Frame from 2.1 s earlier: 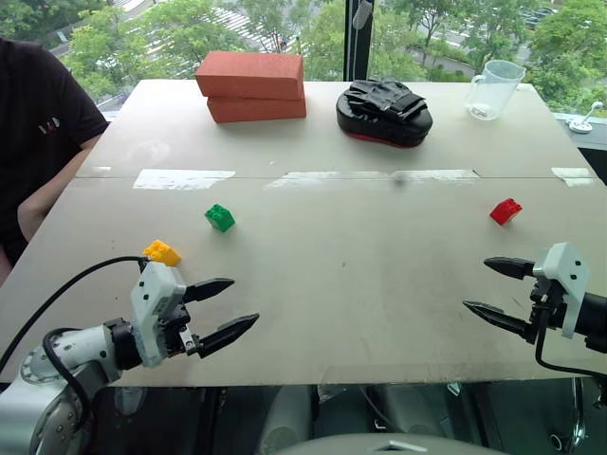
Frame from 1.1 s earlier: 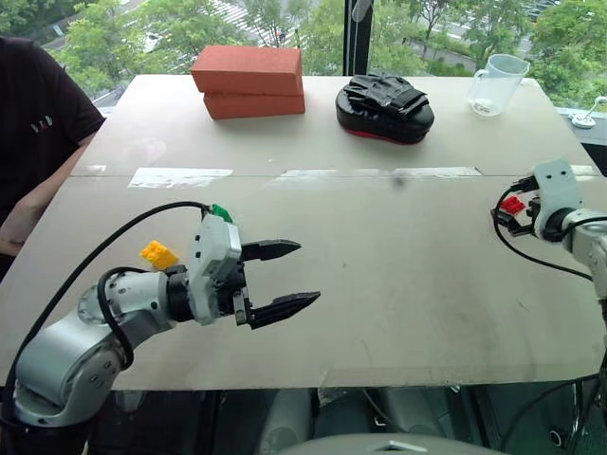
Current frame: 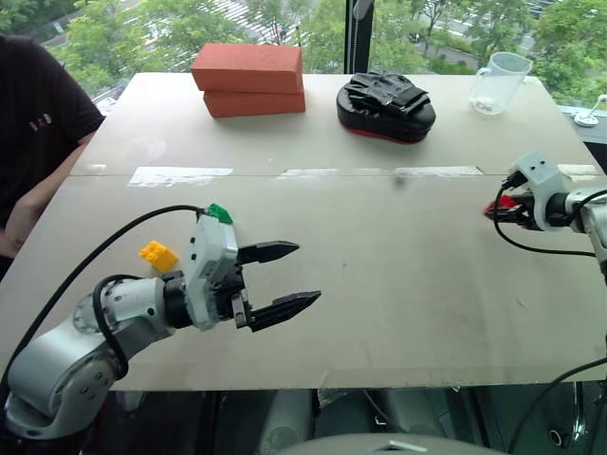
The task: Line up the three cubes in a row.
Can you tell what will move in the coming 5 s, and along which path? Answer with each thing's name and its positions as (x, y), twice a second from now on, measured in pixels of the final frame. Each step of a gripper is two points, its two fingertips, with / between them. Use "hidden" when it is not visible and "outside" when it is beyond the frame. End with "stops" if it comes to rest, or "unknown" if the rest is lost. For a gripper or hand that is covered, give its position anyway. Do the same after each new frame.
red toy cube: (500, 208) (402, 226) (389, 236) (396, 246) (398, 245) (396, 240) (391, 234) stops
left gripper: (300, 246)/(322, 293) (280, 267)/(301, 313) (273, 272)/(295, 319) (270, 271)/(292, 318) (262, 271)/(285, 314) (261, 272)/(284, 315) (260, 272)/(283, 314) (258, 270)/(283, 311) (237, 245)/(266, 277) (178, 211)/(216, 223) (201, 201)/(232, 215)
right gripper: (504, 197)/(484, 213) (401, 212)/(390, 239) (383, 221)/(380, 249) (381, 224)/(385, 260) (386, 221)/(388, 257) (392, 226)/(391, 249) (386, 219)/(388, 245) (381, 219)/(389, 255) (389, 198)/(386, 245) (407, 214)/(396, 273) (411, 219)/(395, 274)

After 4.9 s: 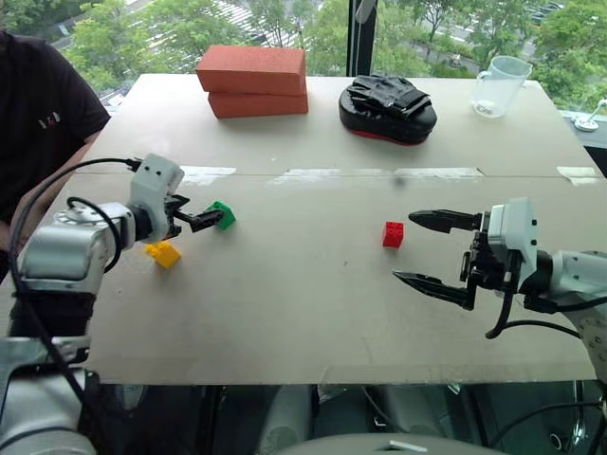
green toy cube: (221, 215) (260, 216) (304, 223) (337, 231) (340, 232) (343, 232) (337, 232) (342, 232) (349, 232) (349, 232) (343, 232)
yellow toy cube: (162, 254) (163, 252) hidden (164, 251) (164, 251) (164, 251) (155, 256) (163, 250) (173, 243) (234, 220) (298, 227)
left gripper: (190, 200)/(224, 213) (247, 205)/(264, 221) (301, 210)/(308, 230) (338, 220)/(340, 239) (341, 218)/(342, 245) (345, 215)/(344, 250) (233, 191)/(255, 216) (171, 215)/(198, 228) (164, 229)/(184, 239) (230, 204)/(243, 222) (303, 213)/(306, 233)
right gripper: (408, 216)/(393, 272) (423, 230)/(404, 283) (440, 240)/(418, 289) (457, 236)/(434, 283) (459, 238)/(435, 284) (460, 240)/(436, 284) (422, 223)/(404, 275) (401, 232)/(389, 286) (397, 241)/(386, 295) (409, 238)/(395, 290) (428, 245)/(410, 298)

